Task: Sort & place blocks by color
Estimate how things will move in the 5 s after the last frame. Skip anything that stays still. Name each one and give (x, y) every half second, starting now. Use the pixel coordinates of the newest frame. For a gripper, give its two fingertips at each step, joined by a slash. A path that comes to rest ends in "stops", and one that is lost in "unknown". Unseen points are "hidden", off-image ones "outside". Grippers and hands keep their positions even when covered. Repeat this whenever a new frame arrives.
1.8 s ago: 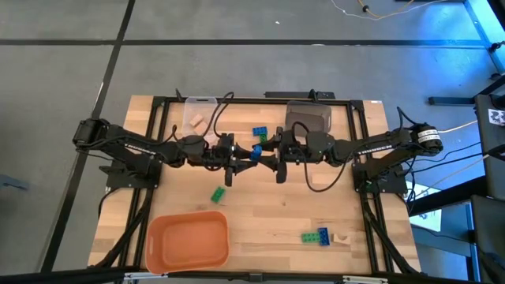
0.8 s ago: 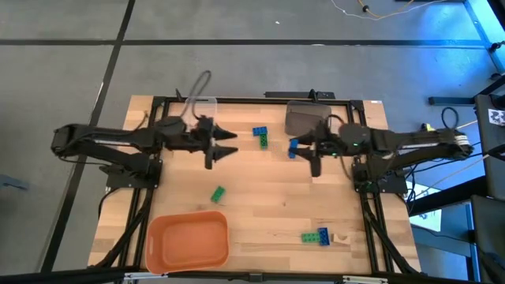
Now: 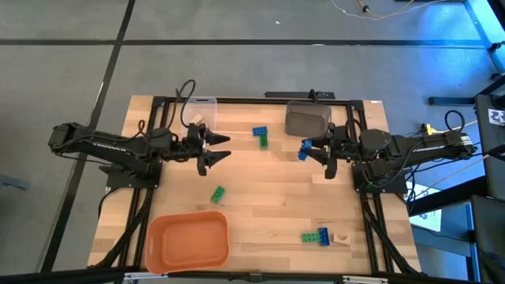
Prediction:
blue brick: (305, 150) (302, 127) (303, 125) stops
robot's right gripper: (302, 149)/(303, 143) (297, 126)/(302, 120) (304, 115)/(310, 111) (299, 120)/(306, 116) (296, 117)/(307, 110) (288, 141)/(291, 128) (288, 145)/(290, 130) (288, 146)/(290, 133) (315, 207)/(324, 198) (318, 229)/(334, 226) (316, 229)/(333, 226)

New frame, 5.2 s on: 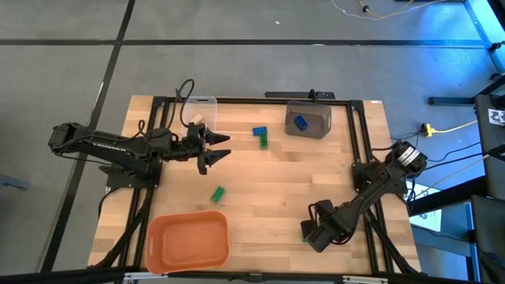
blue brick: hidden hidden hidden hidden (290, 157) (291, 154) (290, 150) hidden hidden (310, 122) (311, 122)
robot's right gripper: (315, 230)/(332, 227) (313, 233)/(330, 232) (319, 232)/(326, 231) (308, 196)/(313, 193) (289, 166)/(290, 162) (289, 153)/(289, 147) (288, 154)/(289, 147) (291, 119)/(295, 115) (306, 117)/(311, 115) (300, 117)/(315, 112) (310, 118)/(326, 117)

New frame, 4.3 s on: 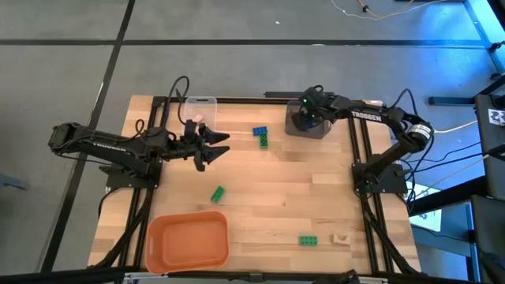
green brick: (218, 194) (218, 194) (218, 194) (218, 194) (218, 194) (218, 194) (218, 194) (218, 194) hidden (233, 155) (241, 152)
robot's left gripper: (230, 136)/(230, 147) (230, 137)/(230, 148) (230, 137)/(230, 148) (230, 138)/(230, 151) (230, 137)/(231, 151) (219, 165)/(226, 174) (218, 188)/(228, 196) (216, 188)/(227, 197) (219, 190)/(223, 194) (233, 141)/(237, 146) (244, 151)/(244, 157)
robot's right gripper: (302, 118)/(313, 114) (307, 112)/(324, 109) (298, 121)/(312, 117) (307, 154)/(303, 139) (301, 161)/(299, 143) (300, 162)/(298, 144) (300, 163)/(298, 145) (300, 163)/(298, 145) (300, 163)/(298, 145) (300, 162)/(298, 145) (293, 166)/(293, 149)

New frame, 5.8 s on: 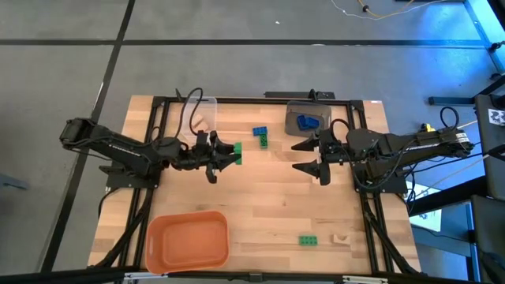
green brick: (238, 153) (238, 155) (238, 157) (238, 159) (238, 164) (217, 200) (197, 237) hidden (197, 248) stops
robot's left gripper: (241, 149)/(241, 154) (242, 150)/(241, 156) (242, 152)/(241, 158) (242, 154)/(241, 160) (242, 160)/(241, 166) (229, 167)/(228, 174) (197, 231)/(196, 239) (193, 234)/(194, 248) (209, 208)/(207, 228) (230, 152)/(231, 167) (235, 154)/(234, 168)

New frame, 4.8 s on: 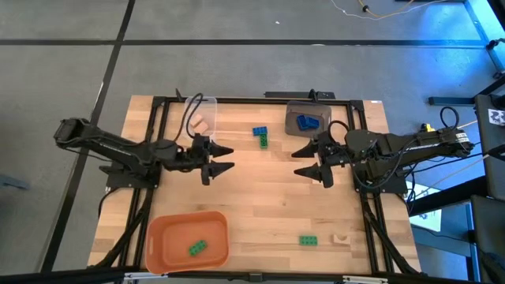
wooden arch block: (341, 239) (341, 239) hidden hidden hidden (271, 162) (266, 164) (262, 166) (262, 166) (237, 146) (222, 135)
robot's left gripper: (234, 152)/(235, 164) (234, 150)/(235, 165) (233, 147)/(235, 161) (232, 145)/(235, 159) (225, 137)/(226, 150) (233, 145)/(235, 159) (253, 160)/(254, 174) (269, 167)/(269, 181) (269, 170)/(269, 175) (255, 158)/(256, 163) (206, 117)/(210, 120)
robot's right gripper: (295, 172)/(292, 156) (307, 194)/(308, 179) (341, 244)/(345, 228) (338, 245)/(343, 230) (314, 209)/(315, 207) (269, 165)/(269, 163) (264, 164)/(264, 162) (260, 169)/(259, 167) (260, 172)/(259, 169) (270, 157)/(272, 143) (283, 146)/(288, 133)

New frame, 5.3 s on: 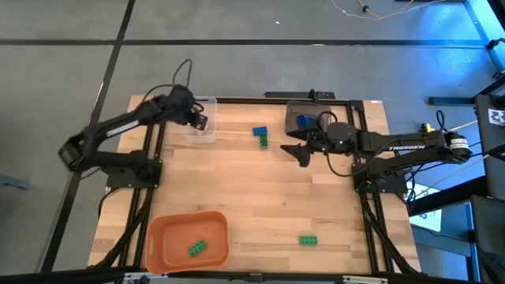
green brick: (308, 241) (308, 241) (308, 241) (308, 241) (308, 241) (308, 241) (308, 241) hidden hidden (265, 170) (253, 167)
robot's left gripper: (196, 118)/(201, 120) (196, 105)/(206, 110) (201, 97)/(215, 104) (222, 134)/(223, 147) (222, 138)/(224, 154) (222, 138)/(224, 153) (221, 137)/(224, 152) (221, 137)/(224, 152) (221, 137)/(224, 152) (232, 147)/(234, 163) (254, 158)/(252, 176)
robot's right gripper: (281, 146)/(287, 134) (280, 147)/(286, 136) (280, 150)/(286, 138) (282, 163)/(283, 149) (282, 164)/(282, 152) (318, 232)/(317, 211) (310, 250)/(310, 229) (315, 238)/(314, 231) (300, 203)/(303, 198) (261, 179)/(261, 173) (253, 175)/(253, 169)

